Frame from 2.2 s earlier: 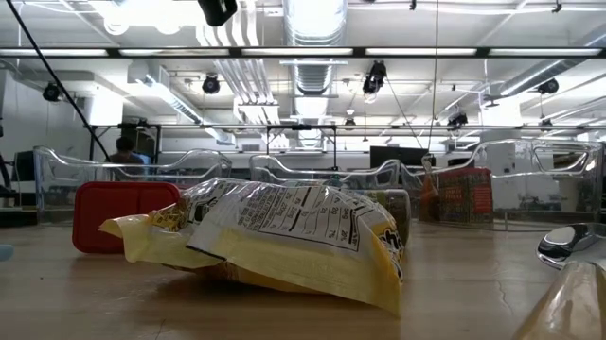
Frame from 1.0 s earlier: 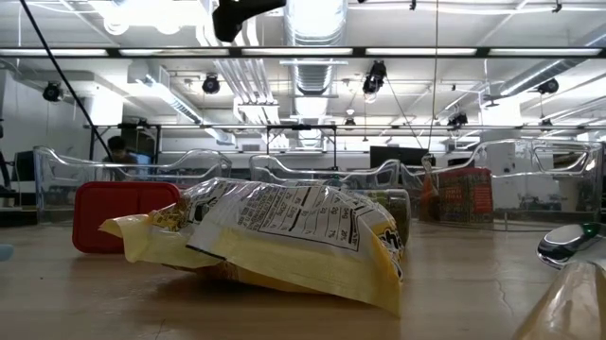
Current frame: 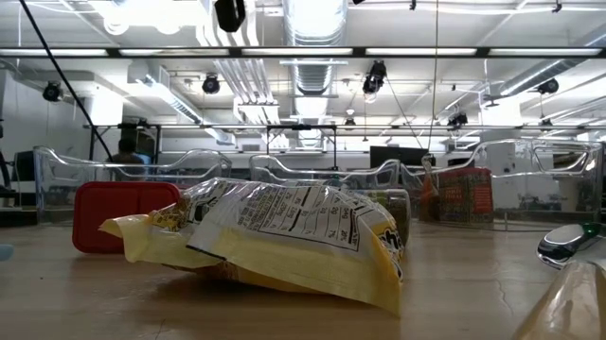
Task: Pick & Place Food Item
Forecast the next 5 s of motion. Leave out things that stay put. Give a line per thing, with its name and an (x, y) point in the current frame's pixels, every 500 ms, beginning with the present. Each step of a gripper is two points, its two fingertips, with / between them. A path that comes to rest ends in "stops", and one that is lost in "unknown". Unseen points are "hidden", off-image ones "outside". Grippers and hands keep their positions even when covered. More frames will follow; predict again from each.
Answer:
teal-handled spoon: hidden hidden (239, 3) (193, 47) (152, 98) (136, 143) (123, 183) (103, 210) (103, 214) stops
robot's left gripper: outside outside outside (204, 56)/(205, 55) (172, 90)/(172, 89) (157, 145)/(157, 145) (150, 185)/(149, 185) (139, 210)/(139, 210) (143, 222)/(143, 222) stops

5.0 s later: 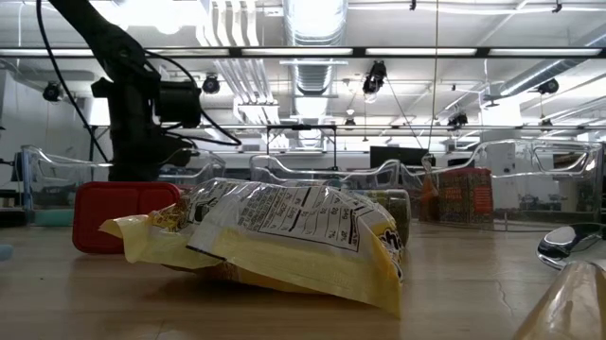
robot's left gripper: (142, 222)/(142, 222) (140, 214)/(147, 206) (169, 149)/(177, 131) (177, 85)/(174, 55) (173, 120)/(145, 119) (172, 168)/(132, 177) (190, 190)/(130, 211) (193, 206)/(145, 225) (171, 208)/(169, 208) (178, 180)/(178, 180) (218, 92)/(217, 92)
robot's right gripper: outside outside outside/(391, 8) (372, 17)/(396, 39) (370, 16)/(394, 39) (373, 9)/(397, 33) stops

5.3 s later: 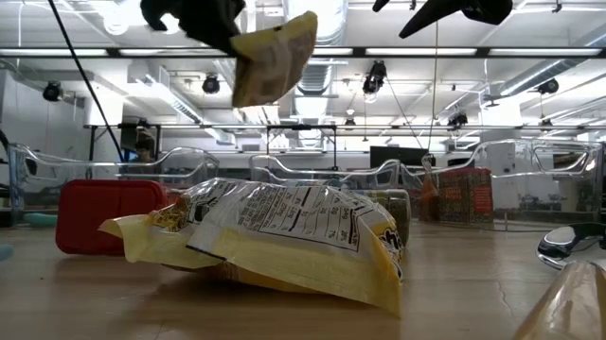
small yellow snack bag: (274, 60) (302, 72) (314, 118) (301, 157) (295, 169) (292, 174) stops
robot's left gripper: (251, 60)/(251, 60) (293, 55)/(293, 54) (314, 104)/(314, 104) (300, 143)/(300, 143) (285, 162)/(285, 162) (281, 172)/(281, 172) (282, 172)/(282, 172) (283, 171)/(284, 171) (283, 147)/(289, 140) (274, 114)/(280, 95) (221, 82)/(192, 72)
robot's right gripper: (376, 13)/(400, 36) outside outside outside outside outside outside outside outside outside outside

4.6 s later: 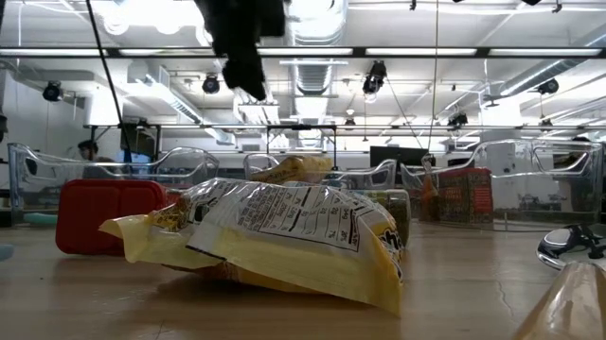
spice tin with red lid: (116, 217) (116, 217) (116, 217) (116, 217) (116, 217) (116, 217) (116, 217) (121, 215) (134, 203) (171, 151) (223, 80)
robot's left gripper: (263, 98)/(262, 80) (196, 84)/(159, 75) (197, 83)/(116, 71) (199, 100)/(97, 115) (204, 108)/(104, 133) (206, 144)/(103, 172) (191, 175)/(88, 204) (198, 219)/(98, 243) (190, 216)/(114, 235) (202, 166)/(131, 180) (234, 101)/(222, 92)
robot's right gripper: outside outside/(446, 4) outside/(444, 7) outside/(441, 5) outside/(441, 5) outside/(441, 5) outside/(441, 5) outside/(441, 4) outside/(441, 4) outside/(436, 0) outside

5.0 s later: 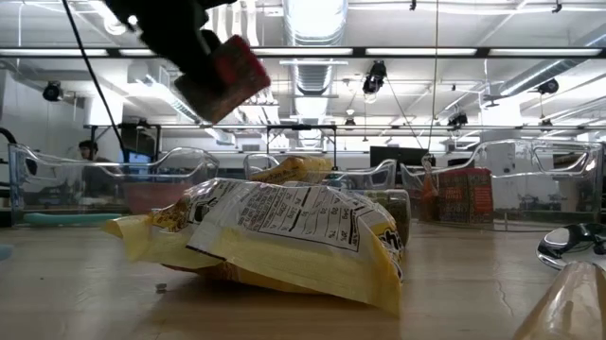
spice tin with red lid: (223, 80) (266, 37) hidden hidden hidden hidden hidden hidden hidden hidden hidden
robot's left gripper: (234, 101)/(222, 92) (264, 54)/(286, 35) (281, 35)/(298, 8) outside outside outside outside outside outside outside outside

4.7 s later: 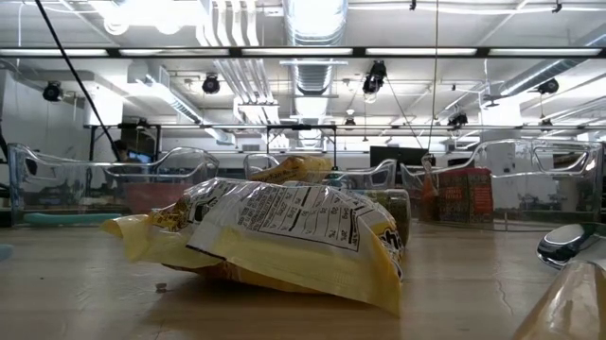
spice tin with red lid: hidden hidden hidden hidden hidden hidden hidden (433, 50) (479, 116) (496, 141) (503, 166)
robot's right gripper: outside outside outside outside outside outside outside (438, 30)/(455, 45) (474, 105)/(495, 109) (489, 129)/(512, 129) (491, 153)/(516, 148)

